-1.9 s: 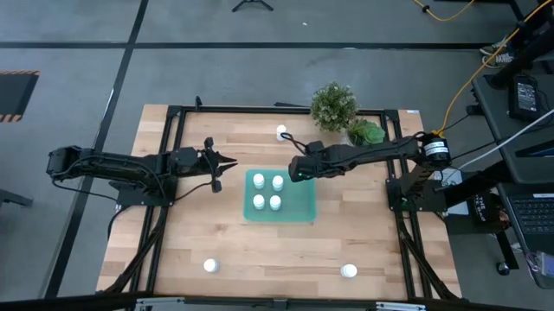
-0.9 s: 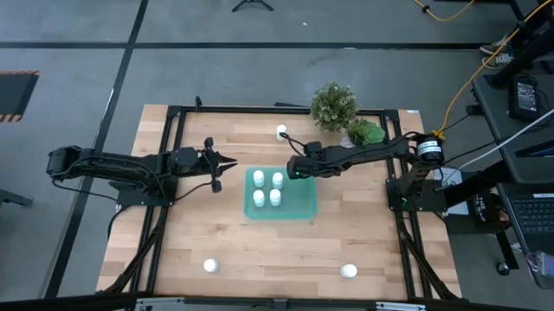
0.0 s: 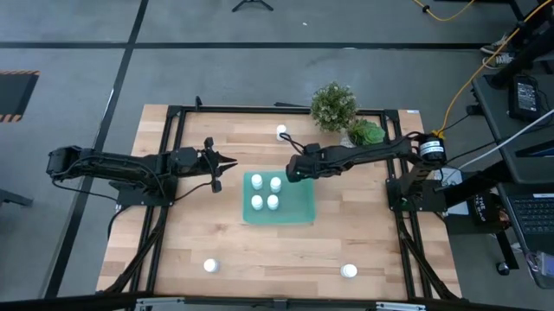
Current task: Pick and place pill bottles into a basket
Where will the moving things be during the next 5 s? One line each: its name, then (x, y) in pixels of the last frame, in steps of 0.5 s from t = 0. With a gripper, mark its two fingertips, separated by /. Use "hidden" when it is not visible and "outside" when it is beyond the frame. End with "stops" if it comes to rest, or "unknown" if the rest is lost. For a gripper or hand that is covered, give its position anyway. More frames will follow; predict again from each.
robot's right gripper: (300, 172)/(315, 170) (300, 168)/(316, 166) (301, 164)/(317, 163) (303, 164)/(318, 162) (302, 163)/(317, 161) (304, 163)/(316, 162) (305, 163)/(315, 162) (305, 163)/(315, 161) (305, 163)/(314, 161) (303, 162)/(311, 159) (299, 156)/(306, 151)

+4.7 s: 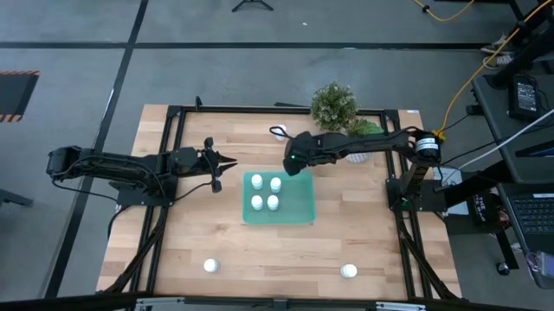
robot's right gripper: (300, 160)/(308, 156) (301, 154)/(308, 149) (297, 183)/(301, 175) (296, 192)/(299, 184) (294, 187)/(297, 180) (290, 186)/(292, 179) (288, 187)/(290, 180) (288, 187)/(291, 179) (288, 187)/(291, 179) (289, 189)/(293, 177) (291, 185)/(295, 172)

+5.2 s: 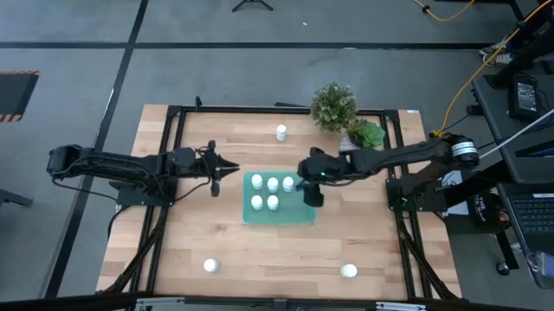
robot's left gripper: (239, 166)/(240, 168) (239, 173)/(239, 176) (239, 174)/(239, 176) (237, 191)/(235, 196) (232, 209)/(232, 209) (226, 234)/(226, 234) (227, 251)/(227, 252) (228, 245)/(228, 258) (224, 250)/(224, 267) (216, 259)/(215, 276) (211, 257)/(211, 273)
robot's right gripper: (296, 186)/(298, 174) (308, 182)/(309, 178) (313, 178)/(313, 178) (311, 176)/(311, 176) stops

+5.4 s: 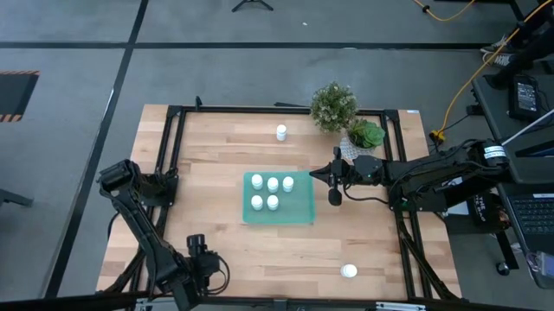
white pill bottle: hidden hidden hidden hidden hidden hidden hidden (240, 236) (266, 217) (281, 205) (286, 203)
robot's left gripper: (211, 256)/(211, 272) (210, 256)/(211, 272) (209, 256)/(211, 271) (210, 256)/(211, 270) (211, 258)/(211, 268) (212, 257)/(212, 267) (223, 243)/(222, 253) (237, 226)/(236, 236) (267, 211)/(265, 220) (280, 196)/(277, 205) (284, 195)/(281, 204)

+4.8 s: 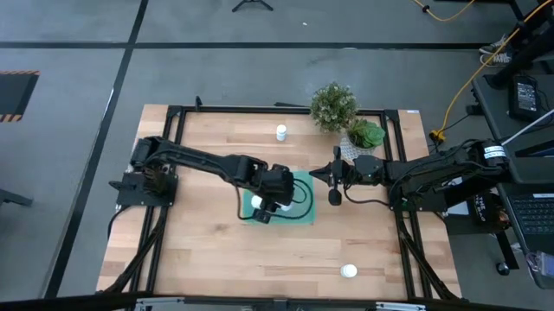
robot's left gripper: (283, 196)/(279, 205) (286, 197)/(282, 205) (287, 193)/(283, 202) (287, 196)/(284, 204) (287, 195)/(282, 205) (287, 195)/(283, 206) (282, 192)/(277, 203) (257, 188)/(255, 191) (258, 177)/(258, 177) (254, 170)/(254, 170) (250, 150)/(250, 150)

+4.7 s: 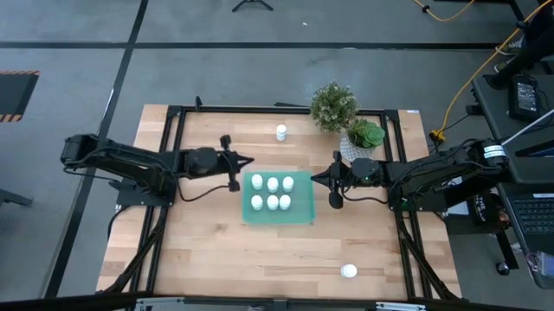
robot's left gripper: (254, 160)/(254, 160) (249, 151)/(249, 152) (252, 156)/(253, 165) (251, 152)/(255, 169) (247, 147)/(251, 163) (244, 141)/(248, 155) (249, 138)/(252, 153) (250, 138)/(252, 153) (251, 138)/(254, 152) (262, 135)/(263, 149) (272, 132)/(272, 145)

